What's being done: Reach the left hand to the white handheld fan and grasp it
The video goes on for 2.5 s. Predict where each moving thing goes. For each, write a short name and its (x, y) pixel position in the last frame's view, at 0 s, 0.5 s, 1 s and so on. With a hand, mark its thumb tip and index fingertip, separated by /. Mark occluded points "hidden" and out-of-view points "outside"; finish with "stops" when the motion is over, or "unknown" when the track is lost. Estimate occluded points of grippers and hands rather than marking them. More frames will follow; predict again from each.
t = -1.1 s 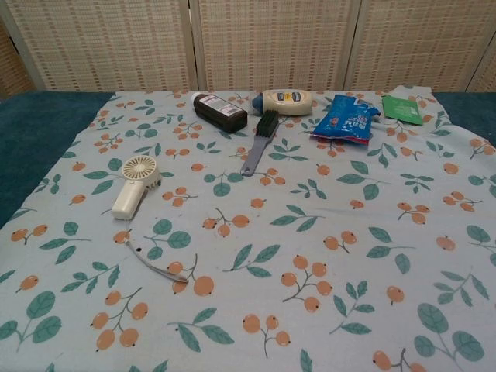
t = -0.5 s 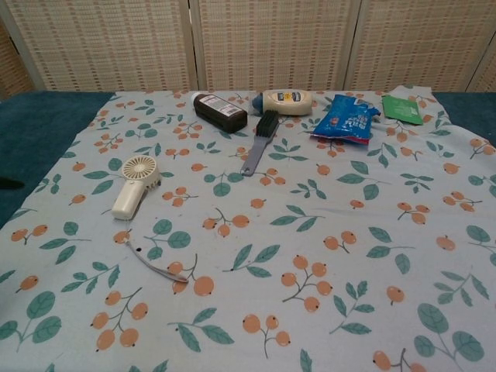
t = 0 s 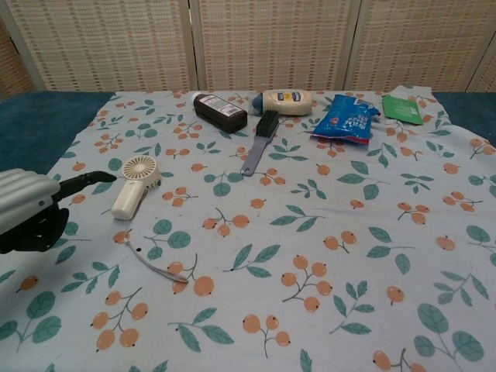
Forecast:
silver and black robot hand: (62, 211)/(115, 179) (87, 206)/(135, 180) (90, 207)/(136, 182) (88, 207)/(134, 182) (86, 210)/(132, 184) (82, 203)/(130, 174)

